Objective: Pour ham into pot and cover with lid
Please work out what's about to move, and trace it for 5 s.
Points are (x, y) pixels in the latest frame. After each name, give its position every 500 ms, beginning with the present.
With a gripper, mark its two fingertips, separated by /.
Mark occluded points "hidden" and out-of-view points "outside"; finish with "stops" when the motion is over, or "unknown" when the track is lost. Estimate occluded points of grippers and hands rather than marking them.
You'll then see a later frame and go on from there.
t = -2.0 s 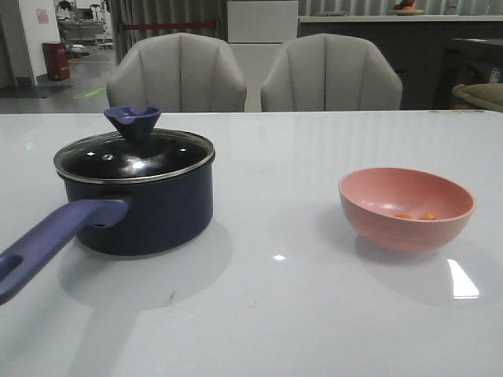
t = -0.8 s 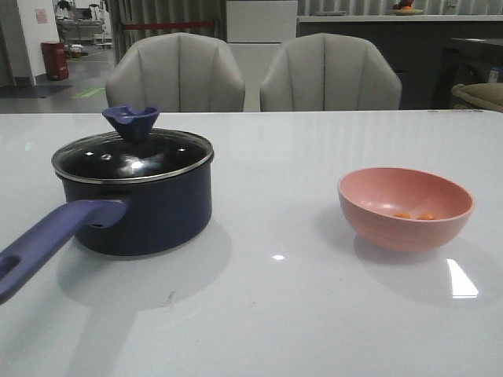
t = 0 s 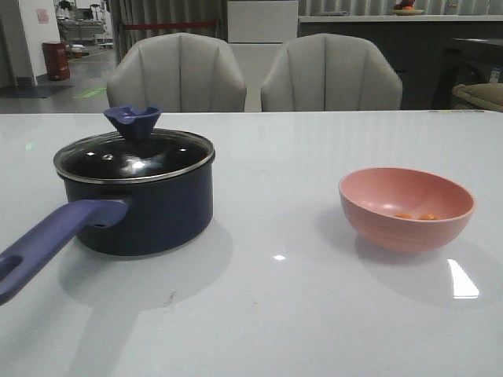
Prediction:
glass lid with blue knob: (134, 152) (134, 152) (134, 152) (134, 152) (134, 152) (134, 152) (134, 152) (134, 152) (134, 152) (106, 99) (22, 119)
left gripper: outside outside outside outside (60, 60)/(125, 63) (98, 94)/(164, 98) (102, 115)/(168, 120) (106, 131)/(169, 136) (107, 131)/(168, 136) (76, 75)/(141, 81) outside

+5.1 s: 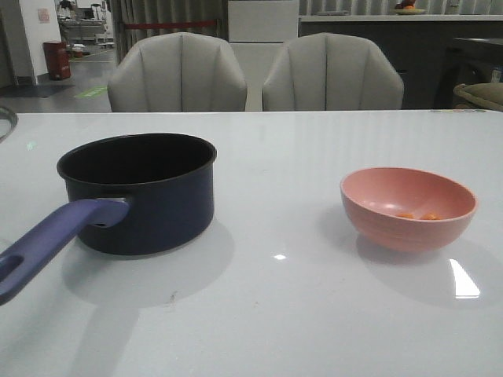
glass lid with blue knob: (4, 123) (5, 207) (8, 225) stops
pink bowl: (407, 209) (407, 209) (407, 209) (407, 209) (407, 209) (407, 209) (407, 209) (407, 209) (407, 209) (405, 207) (390, 189)
orange ham slices: (415, 218) (415, 218) (415, 218) (415, 218) (415, 218) (415, 218) (415, 218) (415, 218) (415, 218) (412, 217) (393, 200)
right gripper: outside outside outside outside outside outside outside outside outside (441, 181)/(488, 183) (427, 192)/(451, 190)

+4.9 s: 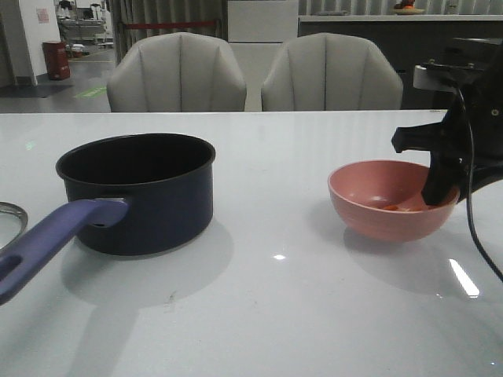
pink bowl: (394, 200) (313, 121) (184, 50) (141, 46) (117, 57) (118, 52) (119, 48) (166, 68) (282, 125) (374, 177) (373, 201)
orange ham slices: (398, 210) (312, 132) (182, 69) (147, 87) (136, 124) hidden hidden hidden hidden hidden hidden
right gripper: (430, 203)/(454, 201) (352, 122)/(375, 118) (225, 48)/(248, 44) (175, 50)/(199, 48) (136, 75)/(162, 72) (131, 56)/(153, 51) (127, 37)/(145, 30) (176, 49)/(193, 41) (305, 110)/(327, 102) (407, 166)/(434, 158) (401, 180)/(437, 174)

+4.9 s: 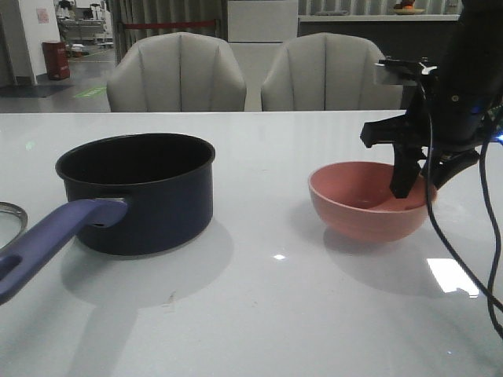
right gripper: (399, 195)/(432, 189) (410, 119)/(454, 115) outside outside outside outside outside outside outside outside outside

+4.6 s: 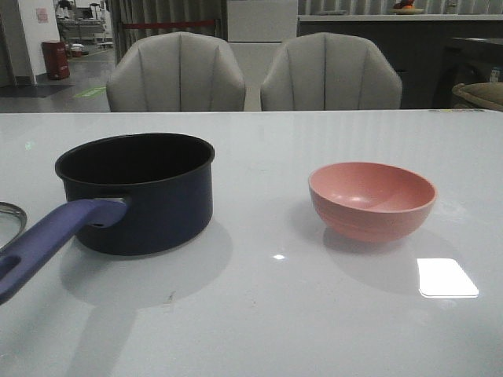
glass lid with blue knob: (8, 225) (7, 225) (6, 225) (7, 205) (7, 207) (10, 221) stops

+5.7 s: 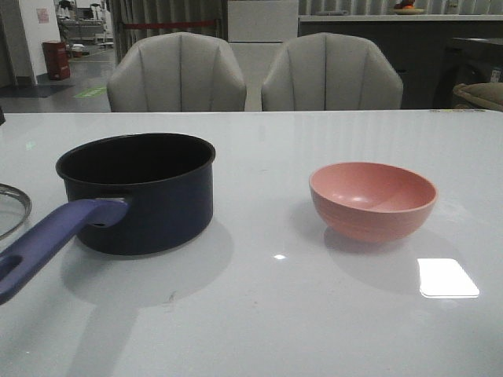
glass lid with blue knob: (9, 210) (9, 177) (10, 108) (94, 99) (115, 127) (124, 141) (129, 149) (134, 152) stops
left gripper: (0, 127)/(2, 122) outside (0, 86)/(29, 80) (65, 75)/(127, 69) (89, 102)/(149, 95) (100, 118)/(158, 110) (108, 127)/(166, 118) (116, 125)/(174, 115) (112, 86)/(167, 79) (75, 9)/(131, 3) outside

